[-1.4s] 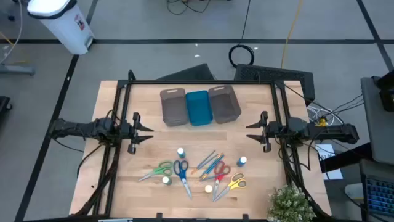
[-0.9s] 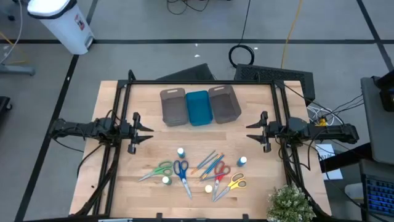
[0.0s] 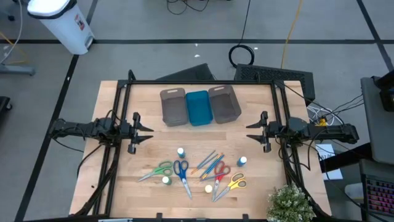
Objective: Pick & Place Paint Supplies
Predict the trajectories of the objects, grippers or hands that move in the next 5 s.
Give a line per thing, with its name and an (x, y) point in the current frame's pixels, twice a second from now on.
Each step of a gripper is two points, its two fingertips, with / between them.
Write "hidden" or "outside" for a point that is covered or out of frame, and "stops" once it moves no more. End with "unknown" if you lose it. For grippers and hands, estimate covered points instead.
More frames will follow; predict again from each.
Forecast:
blue paint bottle: (242, 162) (242, 162) (242, 162) (242, 162) (242, 162) (242, 162) (242, 162) (242, 162) (242, 162) (242, 161) (234, 152)
robot's right gripper: (247, 135)/(246, 128) (247, 135)/(246, 128) (247, 135)/(246, 128) (247, 135)/(246, 128) (247, 135)/(246, 128) (248, 132)/(247, 126) (255, 130)/(251, 123) (247, 163)/(241, 149) (243, 166)/(240, 154) (243, 163)/(241, 156) (238, 155)/(238, 150)

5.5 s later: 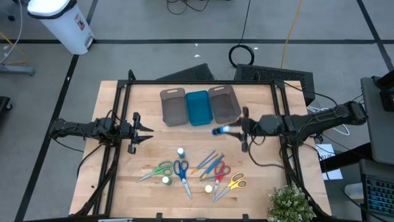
blue paint bottle: (221, 130) (216, 94) (227, 89) stops
robot's right gripper: (224, 131)/(225, 126) (217, 96)/(219, 91) (226, 89)/(228, 86) (224, 93)/(226, 90) (227, 91)/(230, 88) (227, 91)/(229, 87) (227, 92)/(230, 88) (224, 92)/(228, 86) (221, 93)/(224, 85) (227, 122)/(226, 113) (225, 121)/(225, 116)

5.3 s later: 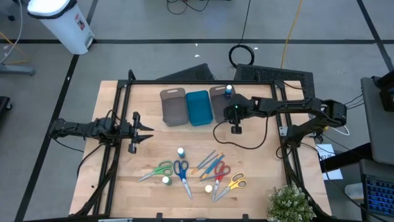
robot's right gripper: (224, 119)/(224, 117) (224, 119)/(224, 117) (224, 118)/(224, 113) (224, 121)/(224, 117) (221, 118)/(221, 117) (220, 123)/(220, 123) (219, 123)/(219, 123) (218, 125)/(217, 121) (215, 124)/(215, 117) (213, 143)/(213, 132) (215, 177)/(212, 163)

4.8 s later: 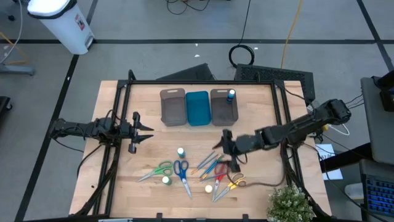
yellow paint bottle: (209, 189) (209, 189) (209, 189) (209, 189) (209, 189) (209, 189) (209, 185) (210, 168) (212, 144) (217, 106) (217, 98)
robot's right gripper: (215, 163)/(213, 150) (213, 191)/(209, 177) (210, 197)/(206, 183) (210, 194)/(207, 185) (210, 193)/(207, 186) (209, 194)/(206, 184) (209, 192)/(206, 186) (209, 189)/(207, 184) (213, 143)/(213, 138) (218, 101)/(220, 97) (215, 96)/(217, 93)

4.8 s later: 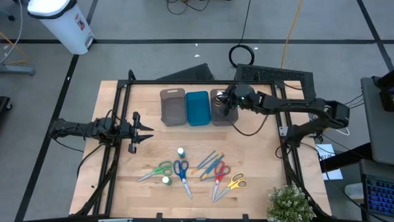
robot's right gripper: (218, 97)/(220, 94) (213, 95)/(216, 93) (211, 96)/(214, 94) (211, 97)/(214, 94) (210, 99)/(215, 93) (211, 96)/(217, 89) (217, 107)/(222, 98) (230, 124)/(232, 115) (236, 138)/(236, 131) (239, 141)/(238, 134) (241, 144)/(239, 137)

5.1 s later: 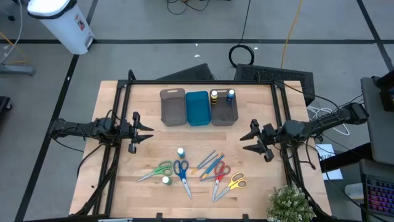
robot's left gripper: (154, 130)/(153, 135) (154, 130)/(153, 135) (154, 130)/(153, 135) (153, 128)/(152, 133) (150, 135)/(148, 141) (154, 148)/(151, 154) (173, 153)/(172, 158) (174, 150)/(175, 155) (183, 150)/(184, 160) (186, 151)/(187, 159) (187, 149)/(188, 154)
robot's right gripper: (243, 147)/(240, 140) (244, 148)/(241, 141) (245, 151)/(241, 143) (252, 161)/(246, 153) (255, 159)/(250, 152) stops

